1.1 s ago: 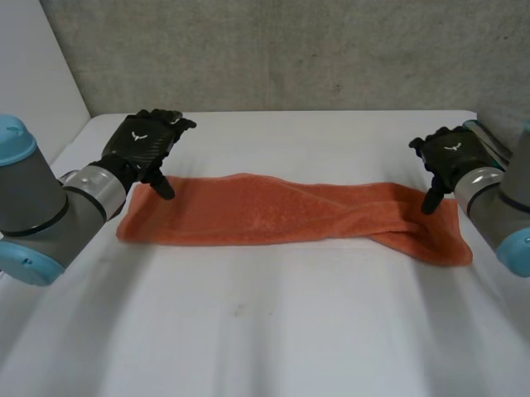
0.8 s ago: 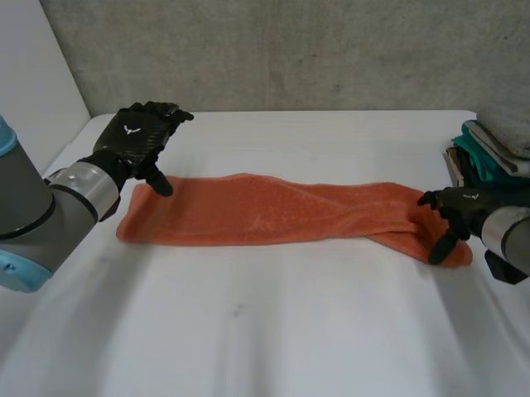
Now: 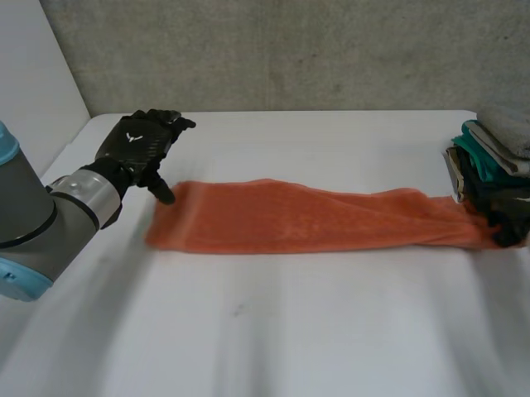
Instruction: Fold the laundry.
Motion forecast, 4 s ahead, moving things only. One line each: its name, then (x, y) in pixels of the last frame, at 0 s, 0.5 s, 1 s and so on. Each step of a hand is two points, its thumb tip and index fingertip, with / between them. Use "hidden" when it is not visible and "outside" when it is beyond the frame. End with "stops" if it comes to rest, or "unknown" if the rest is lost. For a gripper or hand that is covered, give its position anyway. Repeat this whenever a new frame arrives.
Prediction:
orange towel: (322, 219) (322, 221) (263, 222) (263, 222) (263, 222) (272, 222) (278, 224) (264, 232) (263, 234)
left robot hand: (171, 201)/(195, 124) (152, 194)/(172, 113) (137, 202)/(156, 119) (213, 220)/(240, 147) (182, 235)/(204, 165) (174, 233)/(194, 160) (175, 225)/(194, 147) (160, 207)/(172, 122) (231, 241)/(250, 164)
right robot hand: (498, 242)/(489, 220) (434, 161)/(420, 136) (196, 230)/(171, 203) (314, 255)/(295, 194) (338, 255)/(326, 206) (353, 245)/(345, 213) (352, 238)/(341, 211) (269, 251)/(227, 188) (298, 237)/(275, 171)

